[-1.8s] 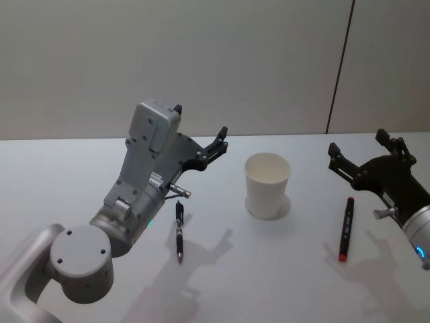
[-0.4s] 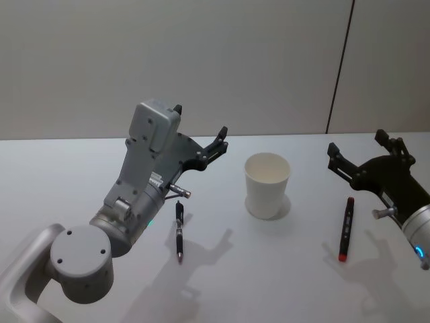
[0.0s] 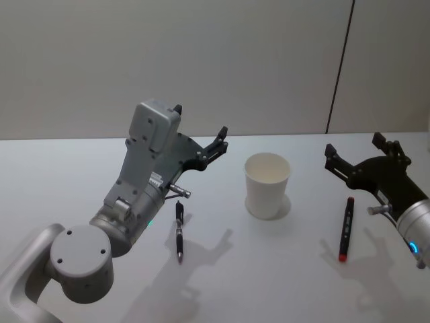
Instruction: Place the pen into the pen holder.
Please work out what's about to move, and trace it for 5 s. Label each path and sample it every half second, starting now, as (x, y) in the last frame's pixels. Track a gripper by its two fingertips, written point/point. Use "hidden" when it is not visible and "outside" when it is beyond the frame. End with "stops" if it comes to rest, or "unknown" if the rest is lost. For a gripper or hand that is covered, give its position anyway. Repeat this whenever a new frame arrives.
robot's right gripper: (327, 151)/(373, 138) (332, 153)/(378, 144) (341, 153)/(386, 146) (339, 155)/(383, 147) (335, 163)/(378, 156) (337, 173)/(379, 167) (337, 182)/(378, 178) (333, 189)/(374, 187) (329, 194)/(369, 193) (326, 199)/(366, 197) (325, 201)/(364, 198)

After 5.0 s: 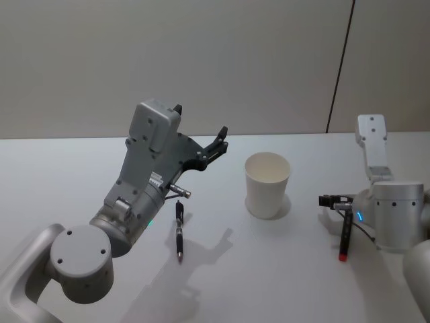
black marker with red ends: (347, 229) (347, 229) (347, 229) (347, 229) (349, 229) (357, 230) (353, 225) (350, 202) (344, 174) (339, 146) (332, 120)
robot's right gripper: (325, 201)/(364, 198) (326, 200)/(366, 197) (327, 202)/(367, 199) (331, 205)/(365, 202) (343, 209)/(357, 208) (347, 210)/(354, 210) (342, 205)/(349, 204) (341, 181)/(348, 180) (339, 152)/(347, 151) (331, 120)/(339, 118) (321, 95)/(329, 92)

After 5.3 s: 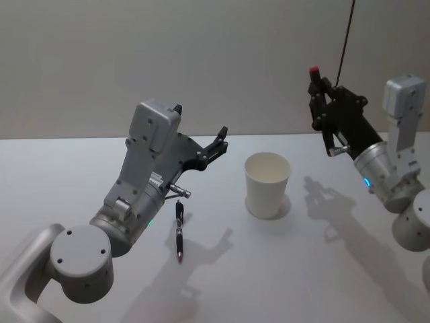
black marker with red ends: (322, 112) (304, 107) (288, 109) (279, 115) (272, 122) (269, 127) (269, 131) (268, 136) (268, 139) (261, 159) (261, 166)
robot's right gripper: (311, 87)/(319, 84) (294, 84)/(302, 80) (278, 86)/(285, 83) (268, 92)/(276, 89) (262, 100)/(269, 96) (260, 105)/(267, 102) (260, 110)/(267, 106) (260, 115)/(267, 111) (259, 118)/(266, 115) (258, 121)/(268, 116) (251, 127)/(278, 114)

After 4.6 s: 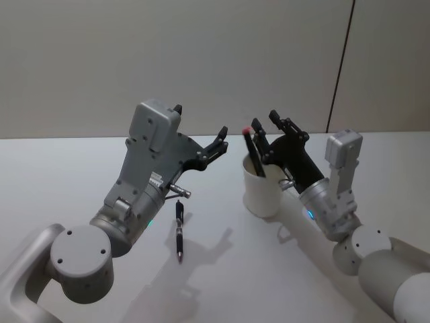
black marker with red ends: (259, 164) (262, 167) (265, 170) stops
robot's right gripper: (256, 122)/(270, 115) (250, 128)/(281, 114) (255, 125)/(290, 109) (267, 118)/(302, 105) (286, 114)/(322, 103) (305, 121)/(343, 110) (325, 132)/(363, 121) (343, 148)/(382, 136) (352, 161)/(391, 147) (355, 165)/(394, 151) (355, 166)/(394, 152)

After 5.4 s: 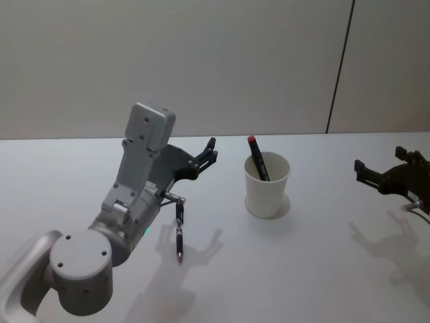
robot's left gripper: (167, 128)/(210, 146) (156, 156)/(200, 169) (151, 189)/(192, 200) (144, 212)/(185, 223) (144, 220)/(183, 229) (147, 219)/(186, 228) (152, 222)/(189, 231) (155, 223)/(192, 232) (155, 225)/(192, 234) (157, 230)/(189, 238) (166, 238)/(182, 241)

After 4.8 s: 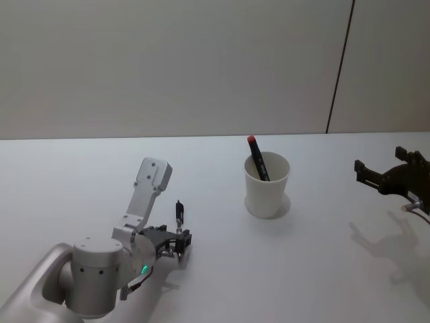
black and silver ballpoint pen: (179, 231) (178, 231) (173, 219) (167, 207) (173, 191) (186, 172) (200, 154) (230, 156) (253, 162) (274, 168) (290, 171)
robot's left gripper: (163, 235)/(185, 240) (171, 242)/(178, 244) (171, 243)/(177, 244) (161, 225)/(167, 227) (155, 204)/(161, 206) (162, 185)/(169, 187) (186, 173)/(192, 177) (215, 174)/(221, 178) (239, 180)/(244, 185) (257, 183)/(262, 188) (275, 187)/(280, 192)

